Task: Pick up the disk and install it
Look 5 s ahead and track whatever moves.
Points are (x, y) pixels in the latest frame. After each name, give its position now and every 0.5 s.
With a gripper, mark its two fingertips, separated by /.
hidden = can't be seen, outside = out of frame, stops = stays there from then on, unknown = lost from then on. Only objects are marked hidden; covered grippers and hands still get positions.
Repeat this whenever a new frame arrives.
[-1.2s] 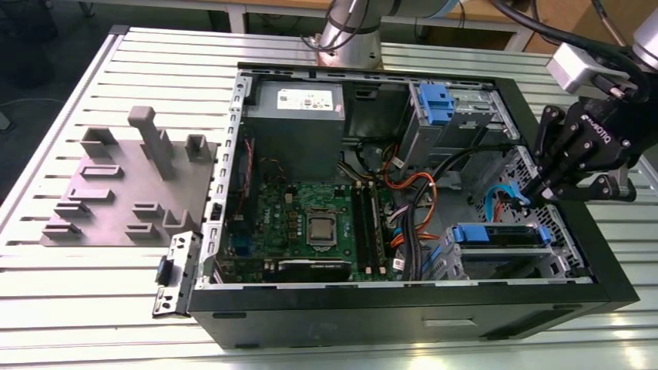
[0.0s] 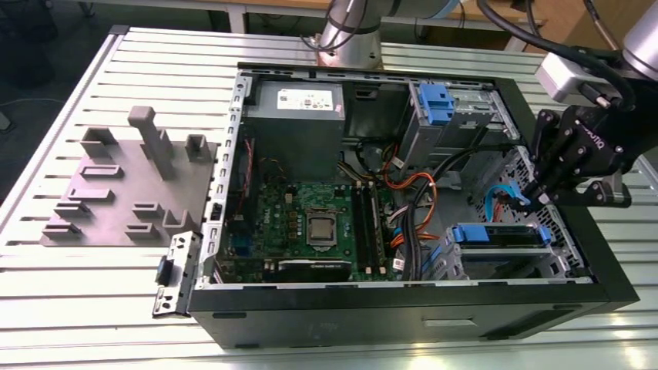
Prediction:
gripper: (529, 202)/(531, 207) (530, 208)/(532, 212) (531, 213)/(533, 218) (528, 215)/(530, 219) (528, 218)/(530, 223) (528, 219)/(530, 224) (525, 219)/(527, 224) stops

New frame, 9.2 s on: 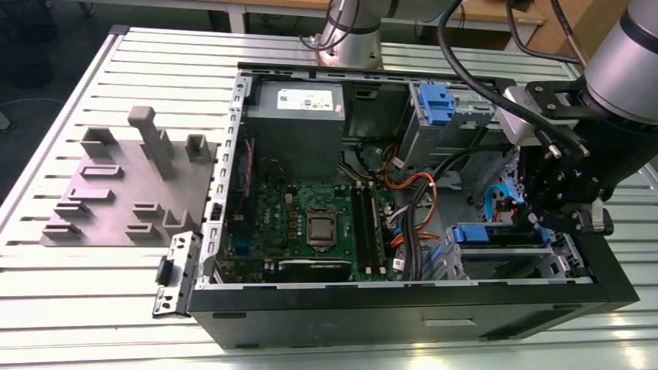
gripper: (524, 222)/(524, 223) (524, 222)/(524, 223) (524, 222)/(524, 223) (524, 223)/(524, 224) (519, 224)/(519, 224) (521, 221)/(521, 222) (525, 217)/(525, 217) (531, 211)/(532, 211) (536, 205)/(537, 206) (529, 202)/(529, 203) (526, 202)/(526, 202)

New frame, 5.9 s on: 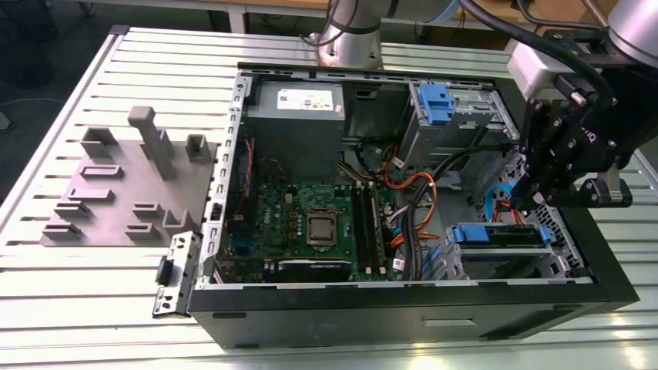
gripper: (522, 196)/(527, 206) (521, 196)/(526, 207) (519, 197)/(524, 208) (517, 194)/(521, 205) (515, 193)/(519, 203) (514, 195)/(518, 205) (513, 197)/(517, 207) (513, 200)/(515, 205) (513, 201)/(515, 206) stops

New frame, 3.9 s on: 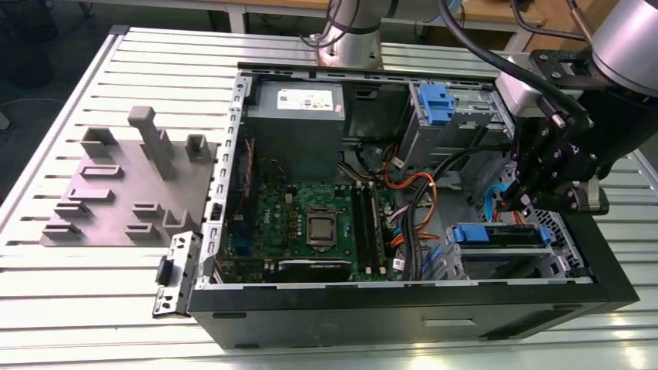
gripper: (513, 201)/(515, 205) (513, 202)/(515, 207) (512, 205)/(514, 210) (511, 211)/(513, 215) (510, 213)/(512, 218) (509, 215)/(511, 220) (508, 218)/(511, 223) (509, 220)/(511, 225) stops

